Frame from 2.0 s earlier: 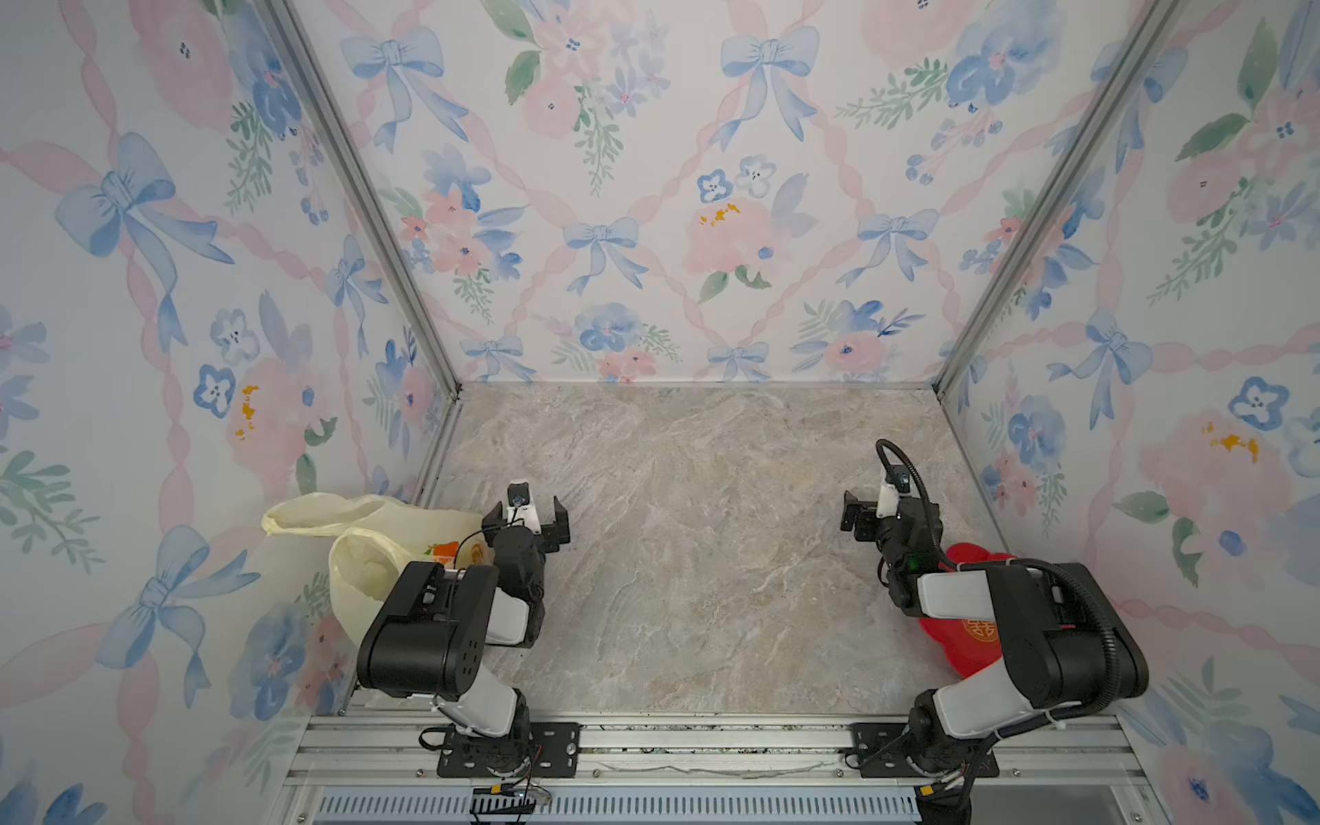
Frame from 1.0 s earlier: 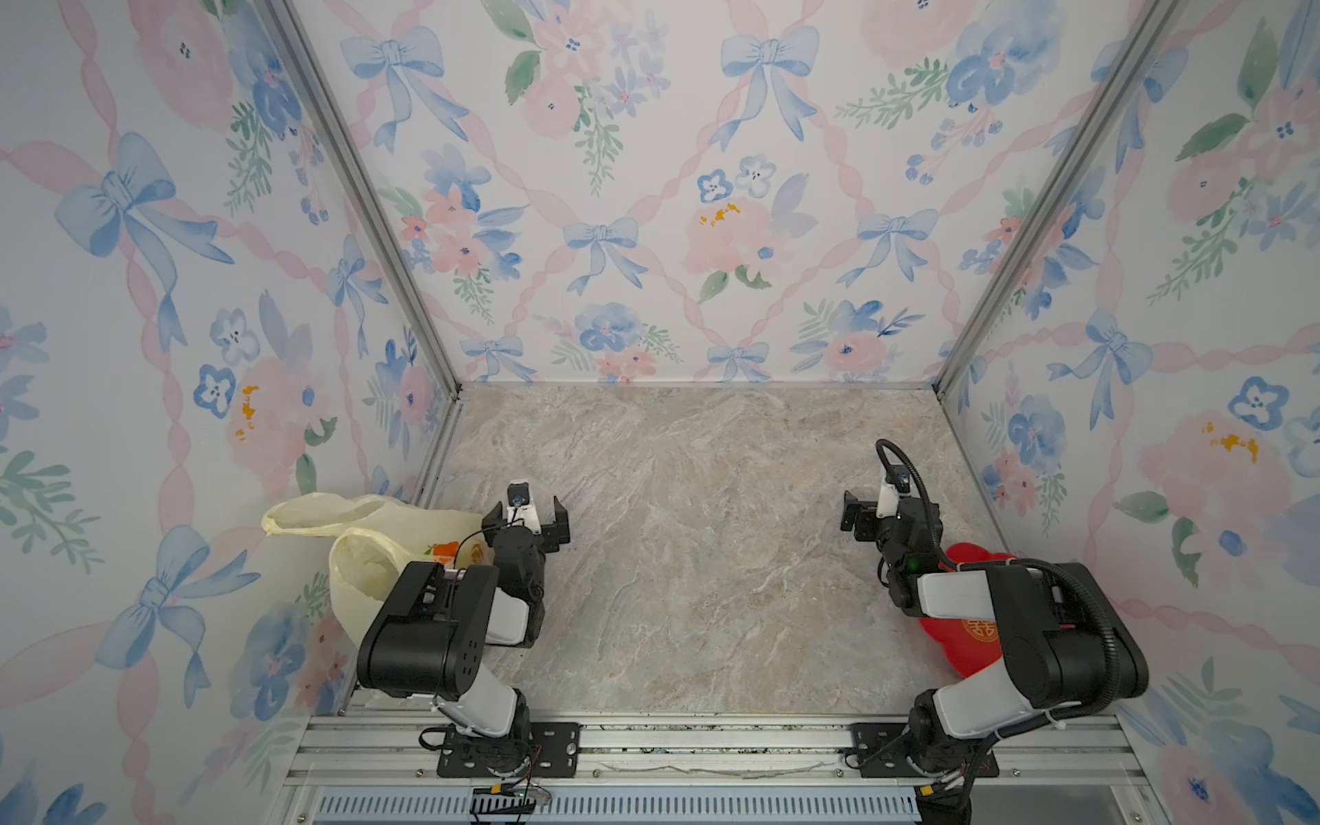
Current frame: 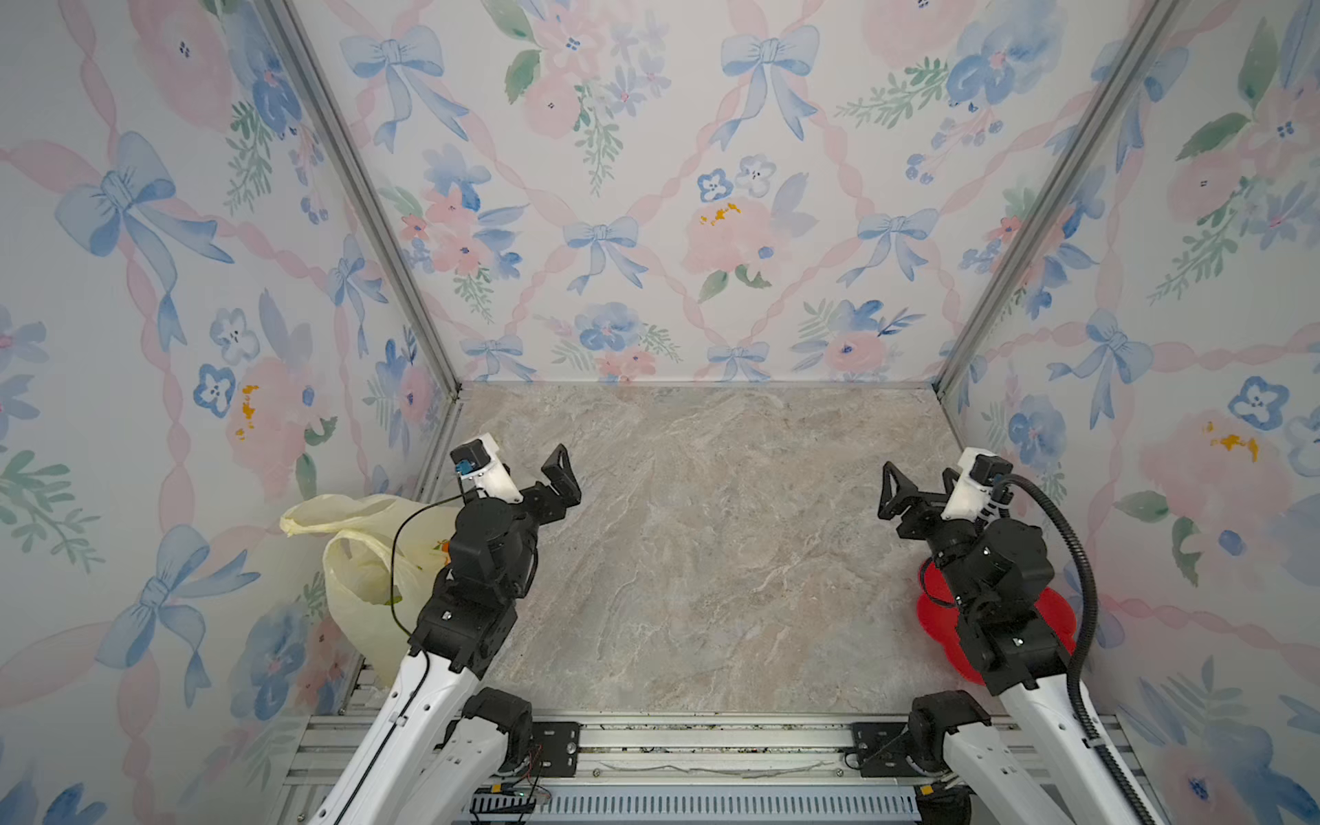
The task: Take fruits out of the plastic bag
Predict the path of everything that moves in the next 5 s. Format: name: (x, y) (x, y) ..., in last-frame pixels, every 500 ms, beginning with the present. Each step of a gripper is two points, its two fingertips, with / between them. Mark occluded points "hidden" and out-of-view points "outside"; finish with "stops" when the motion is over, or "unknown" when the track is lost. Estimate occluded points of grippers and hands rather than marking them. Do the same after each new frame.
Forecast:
yellow plastic bag with fruit: (402, 584) (412, 594) (411, 592) (409, 590) (412, 593) (407, 587) (499, 545) (602, 504) (676, 493) stops
robot's left gripper: (510, 466)/(562, 449) (391, 492)/(453, 457) (379, 539)/(442, 490) (373, 528)/(425, 473) (355, 549)/(398, 487) (370, 520)/(387, 495) (489, 443)/(490, 443) (662, 424)/(663, 424) (734, 440)/(734, 440) (679, 439)/(723, 451) (653, 454)/(690, 462)
robot's right gripper: (887, 465)/(943, 472) (889, 488)/(938, 505) (889, 490)/(937, 509) (889, 490)/(936, 509) (887, 491)/(934, 511) (879, 494)/(926, 513) (857, 506)/(904, 526) (799, 510)/(850, 520) (783, 511)/(836, 517) (767, 508)/(820, 505) (702, 502)/(753, 480)

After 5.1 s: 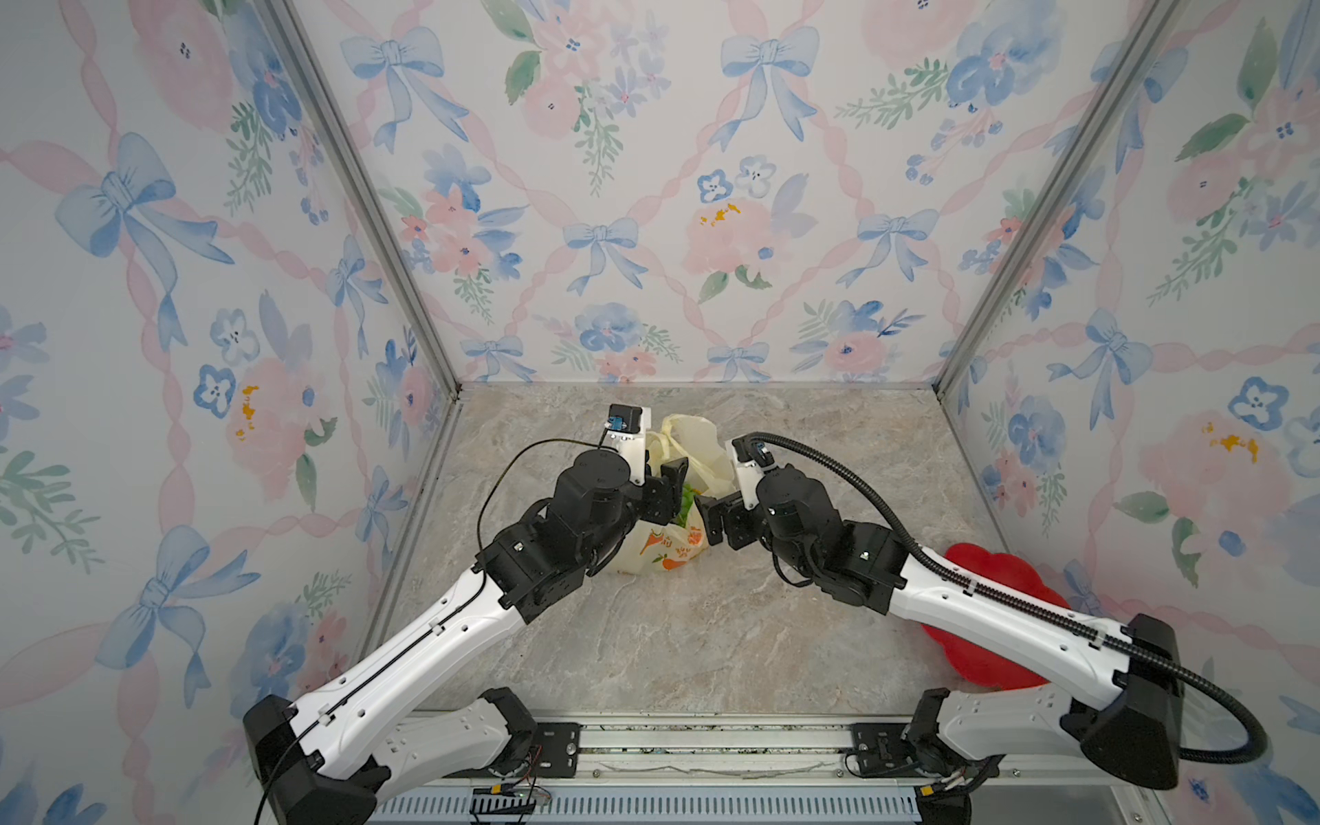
yellow plastic bag with fruit: (672, 499) (674, 501) (698, 470) (726, 501) (714, 516) (712, 516) (711, 517) (710, 517) (714, 517) (714, 512) (701, 512)
robot's left gripper: (652, 456)/(687, 462) (628, 451)/(647, 452) (643, 361)/(644, 361) (601, 445)/(602, 445) (561, 497)/(607, 487) (533, 469)/(592, 464) (637, 464)/(689, 485) (618, 480)/(663, 497) (618, 487)/(631, 489) (600, 465)/(601, 465) (611, 480)/(611, 480)
robot's right gripper: (695, 499)/(746, 476) (723, 443)/(738, 443) (784, 411)/(785, 411) (819, 462)/(819, 463) (799, 510)/(800, 510) (790, 509)/(790, 509) (786, 511)/(787, 511) (791, 507)/(792, 507) (807, 502)/(807, 502) (798, 475)/(800, 475) (806, 485)/(861, 485)

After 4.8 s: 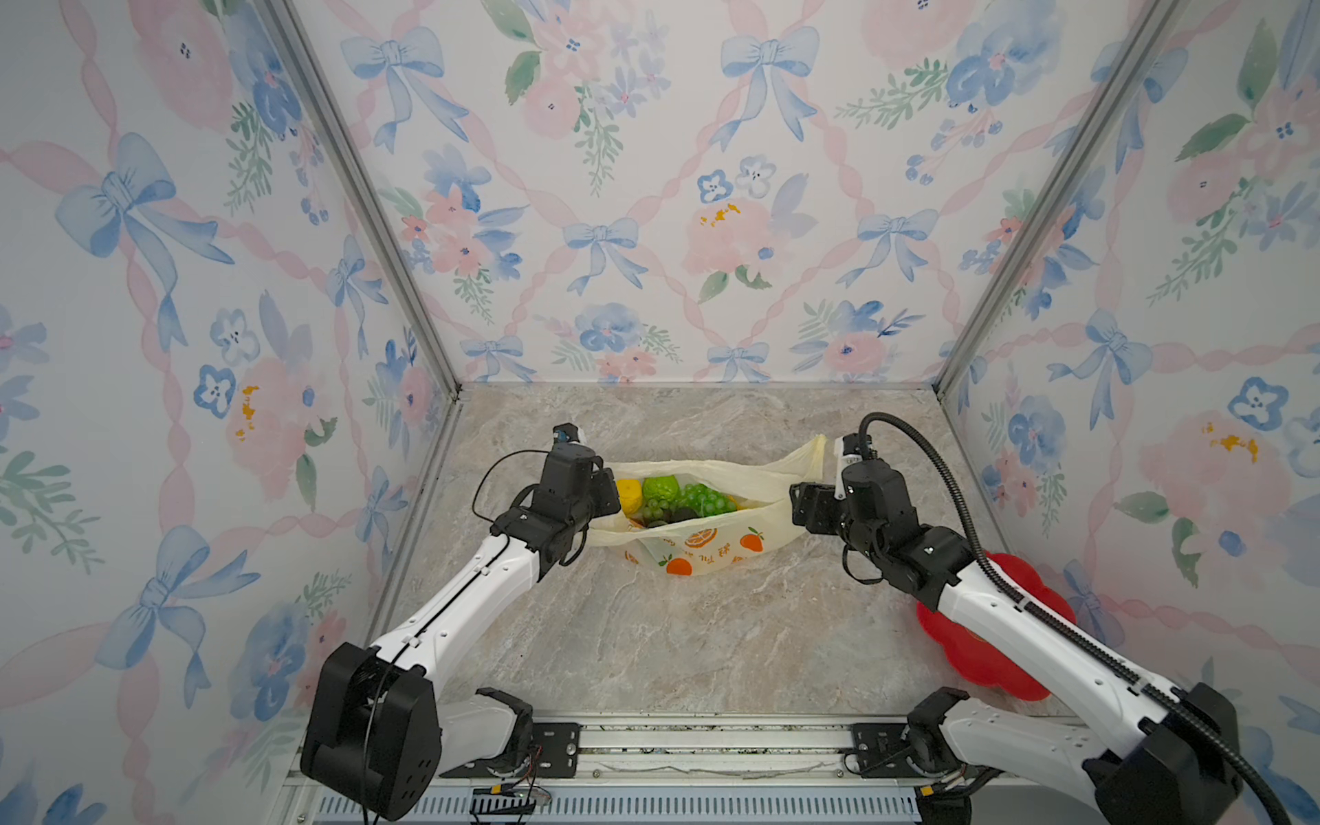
robot's left gripper: (605, 482)/(606, 482) (614, 478)/(614, 478) (616, 474)/(616, 474) (616, 474)/(616, 474) (621, 470)/(621, 470) (615, 436)/(653, 433) (593, 458)/(646, 456) (593, 485)/(642, 480) (609, 511)/(609, 511) (612, 504)/(612, 504) (632, 510)/(632, 510)
robot's right gripper: (792, 488)/(835, 492) (783, 476)/(847, 457) (728, 501)/(777, 472) (755, 502)/(800, 480) (783, 489)/(794, 488) (773, 485)/(773, 485) (746, 499)/(747, 499) (742, 503)/(743, 503) (771, 488)/(771, 488) (753, 450)/(759, 454) (763, 462)/(814, 463)

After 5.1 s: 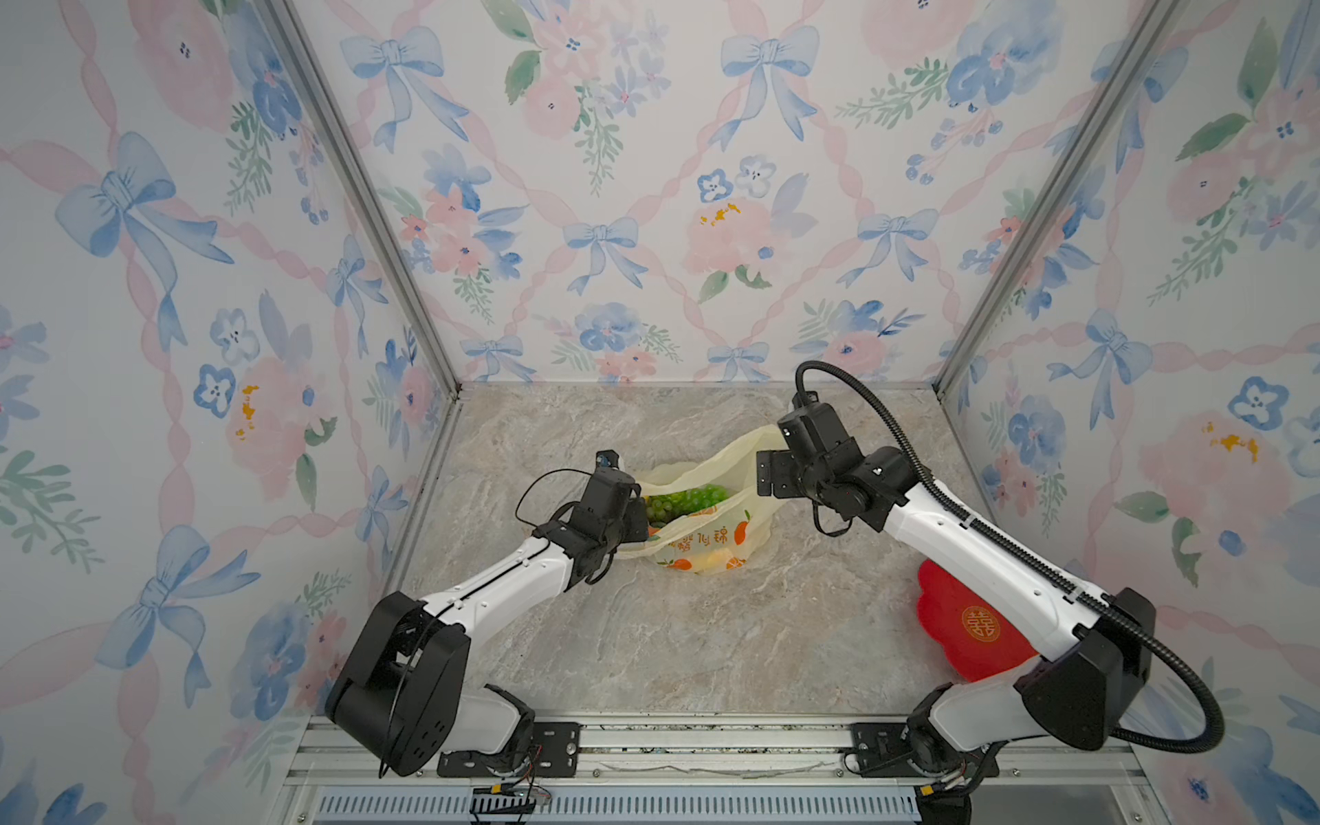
robot's left gripper: (635, 511)/(635, 511) (637, 509)/(637, 509) (631, 511)/(632, 511) (599, 512)/(599, 512) (593, 497)/(637, 492) (608, 506)/(657, 500) (610, 513)/(656, 510) (601, 521)/(645, 513) (616, 534)/(664, 534) (614, 532)/(650, 529) (557, 495)/(566, 492)
robot's right gripper: (760, 467)/(815, 464) (729, 489)/(778, 476) (758, 488)/(786, 482) (787, 471)/(788, 471) (783, 484)/(783, 484) (769, 491)/(770, 492) (765, 493)/(765, 493) stops

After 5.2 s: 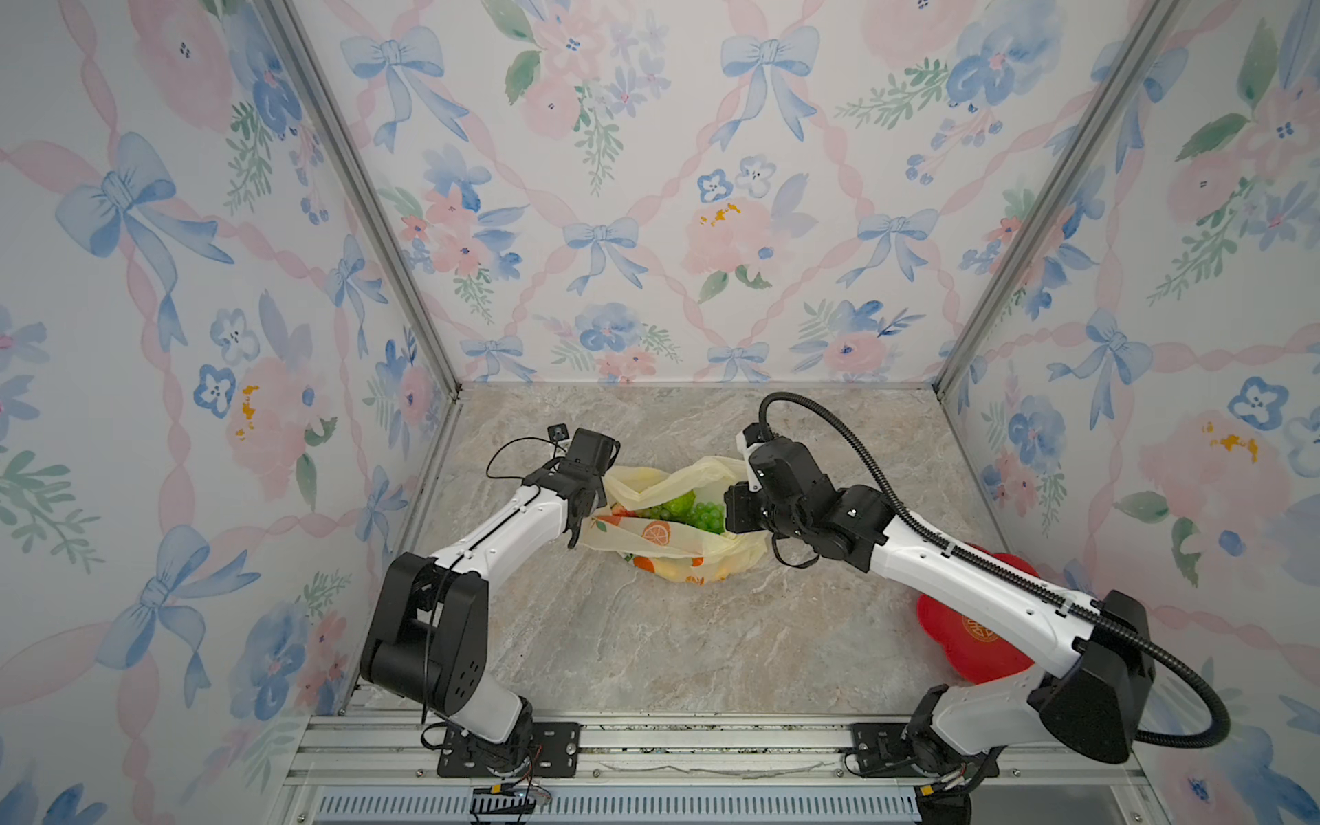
robot's left gripper: (564, 494)/(577, 491) (565, 493)/(565, 493) (563, 496)/(564, 496) (581, 511)/(607, 501) (565, 520)/(612, 507) (588, 522)/(634, 510) (599, 520)/(639, 509) (585, 537)/(586, 536) (602, 554)/(602, 554) (640, 565)/(640, 565) (653, 566)/(654, 566)
robot's right gripper: (727, 496)/(727, 496) (762, 488)/(763, 488) (780, 488)/(781, 489) (765, 503)/(765, 504) (744, 518)/(745, 518) (738, 526)/(739, 525) (737, 528)/(737, 528) (776, 492)/(776, 492) (760, 469)/(766, 474) (764, 472)/(811, 480) (749, 503)/(791, 509)

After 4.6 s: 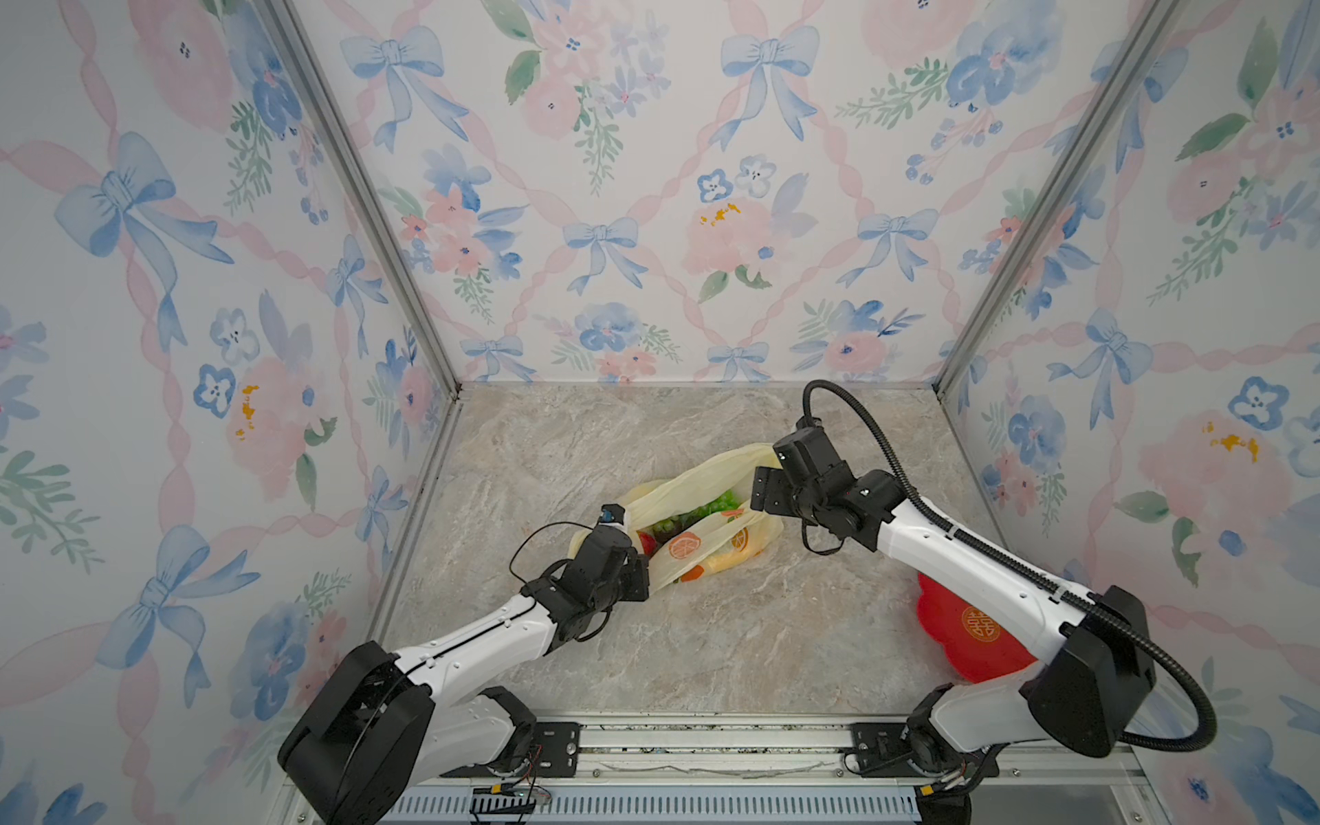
robot's left gripper: (644, 566)/(644, 566) (653, 567)/(653, 567) (634, 553)/(639, 552) (607, 559)/(647, 558) (611, 508)/(660, 514) (598, 484)/(599, 484) (606, 467)/(647, 467) (586, 482)/(637, 472) (613, 510)/(646, 504) (596, 526)/(596, 526) (590, 532)/(591, 532)
robot's right gripper: (756, 484)/(805, 491) (752, 505)/(780, 509) (782, 536)/(782, 536) (780, 517)/(781, 518) (788, 520)/(789, 520) (793, 525)/(794, 525) (770, 536)/(798, 539) (758, 511)/(803, 495) (729, 513)/(766, 490) (765, 494)/(769, 494) (757, 482)/(758, 482)

